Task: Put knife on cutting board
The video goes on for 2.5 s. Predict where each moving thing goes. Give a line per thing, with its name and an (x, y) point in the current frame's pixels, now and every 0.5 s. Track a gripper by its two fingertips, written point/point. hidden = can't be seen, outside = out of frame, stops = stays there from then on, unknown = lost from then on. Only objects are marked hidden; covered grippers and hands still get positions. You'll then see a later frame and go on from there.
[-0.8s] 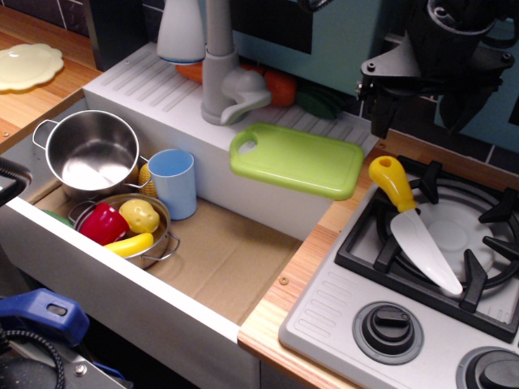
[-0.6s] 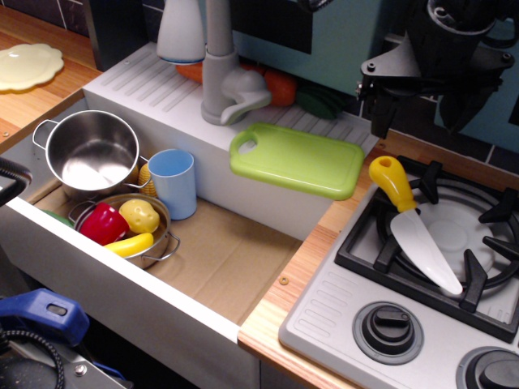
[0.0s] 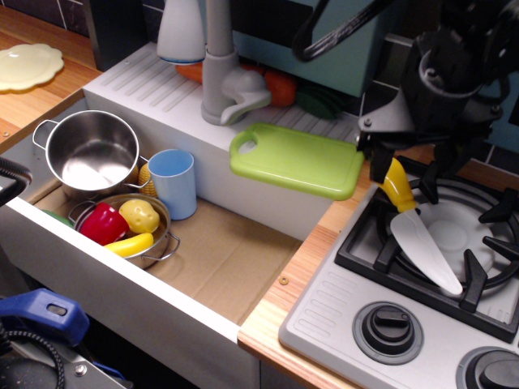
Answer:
toy knife with yellow handle: (413, 224) (413, 224) (397, 198) (361, 169) (336, 152) (320, 142)
black robot gripper: (377, 182)/(441, 176) (370, 210)/(433, 204) (372, 190)/(416, 186) (347, 160)/(383, 160) (326, 142)/(360, 145) (315, 130)/(346, 135)

